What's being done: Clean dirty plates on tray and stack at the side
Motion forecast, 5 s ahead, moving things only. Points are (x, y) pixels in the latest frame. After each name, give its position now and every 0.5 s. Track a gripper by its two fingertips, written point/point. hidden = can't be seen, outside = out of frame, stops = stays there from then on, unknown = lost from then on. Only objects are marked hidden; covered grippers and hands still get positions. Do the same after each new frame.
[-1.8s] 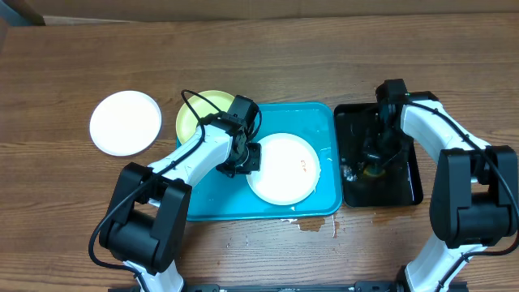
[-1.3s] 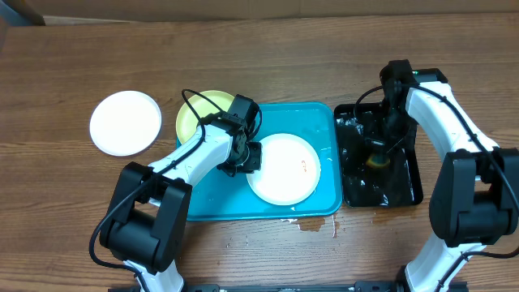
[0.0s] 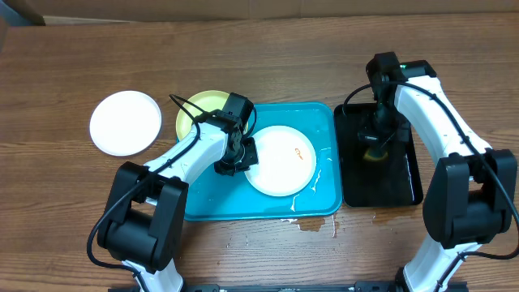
green and yellow sponge: (375, 150) (333, 153) (307, 155) (306, 156) (305, 157) (304, 159) (314, 154) (337, 139) (361, 123) (378, 140) (378, 143)
robot's right gripper: (377, 146)/(377, 146) (330, 145)/(330, 145) (303, 147)/(303, 147) (308, 151)/(308, 151) (305, 153)/(305, 153) (302, 156)/(302, 156) (297, 162)/(297, 162) (283, 152)/(283, 152) (357, 123)/(357, 123) (375, 138)/(384, 140) (381, 113)/(414, 125)

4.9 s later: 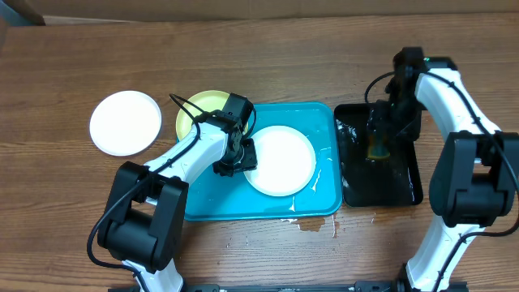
white plate: (280, 161) (281, 163) (296, 137) (311, 110) (378, 112) (387, 116) (377, 121) (335, 127) (228, 84) (118, 104) (121, 115)
robot's left gripper: (235, 169)/(250, 166) (245, 169)/(245, 169) (246, 146)/(246, 146) (274, 107)/(274, 107) (342, 108)/(342, 108) (371, 103)/(371, 103) (365, 107)/(365, 107) (320, 109)/(320, 109) (185, 89)/(185, 89) (87, 131)/(87, 131) (91, 137)/(92, 137)
robot's right gripper: (371, 131)/(398, 138) (421, 103)/(456, 123) (424, 100)/(458, 120) stops

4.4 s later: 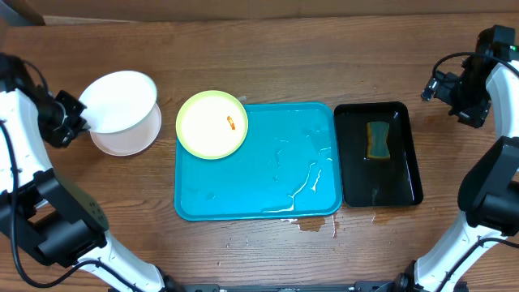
white plate: (118, 101) (120, 112) (123, 123) stops
robot's left gripper: (90, 127)/(90, 127) (89, 134)/(89, 134) (85, 141)/(91, 133) (110, 147)/(127, 127) (166, 133)/(189, 123) (172, 127)/(187, 122) (175, 129)/(187, 125) (176, 130)/(185, 127) (176, 128)/(184, 126) (177, 128)/(184, 126) (181, 127)/(186, 126)

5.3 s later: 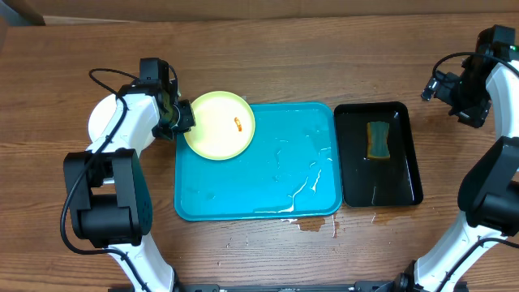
yellow-green plate: (219, 125) (235, 132) (251, 139) (264, 145) stops
robot's left gripper: (184, 128)/(188, 126) (208, 135)/(209, 135) (227, 147)/(234, 147) (220, 140)/(241, 139) (226, 138)/(235, 137) (226, 140)/(234, 140) (228, 141)/(231, 141) (227, 141)/(232, 141) stops
robot's right gripper: (424, 100)/(458, 120) (424, 100)/(458, 120) (424, 100)/(458, 120) (424, 100)/(458, 120) (424, 100)/(458, 120) (424, 100)/(458, 120) (401, 91)/(427, 117) (365, 120)/(391, 131) (373, 144)/(399, 150) (374, 155)/(375, 155) (360, 148)/(384, 154)

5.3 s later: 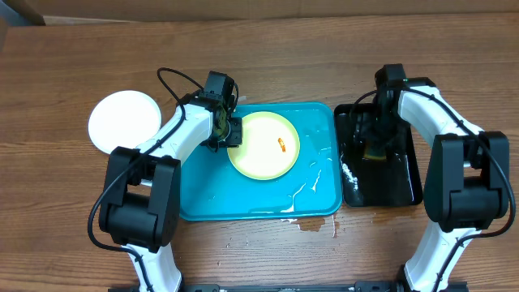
green and yellow sponge: (375, 145) (375, 144) (375, 147) (375, 145) (376, 142) (372, 147) (361, 141) (349, 134) (311, 127) (299, 125) (290, 132)
robot's right gripper: (358, 141)/(385, 148) (375, 131)/(376, 131) (369, 142)/(381, 144) (378, 136)/(378, 136) (375, 136)/(375, 136) (374, 142)/(374, 142) (369, 138)/(369, 138) (366, 136)/(366, 136) (299, 119)/(300, 119) (296, 118)/(296, 118) (283, 122)/(292, 120)

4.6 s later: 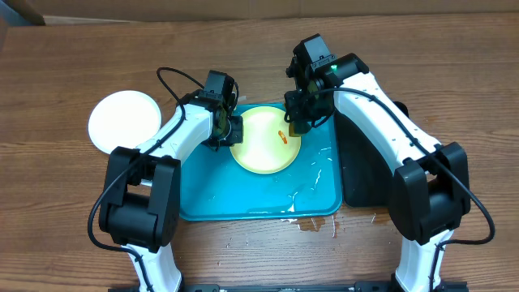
green and yellow sponge: (299, 125) (288, 134) (282, 132) (281, 133) (281, 134) (279, 136) (265, 141) (263, 114) (316, 125) (370, 136) (389, 149)
robot's right gripper: (296, 117)/(296, 117) (277, 125)/(291, 121) (276, 125)/(294, 120) (286, 132)/(286, 132) (287, 137)/(287, 137) (284, 142)/(284, 142) (275, 145)/(275, 145) (269, 115)/(269, 115) (326, 111)/(326, 111) (389, 134)/(389, 134) (383, 135)/(409, 143)

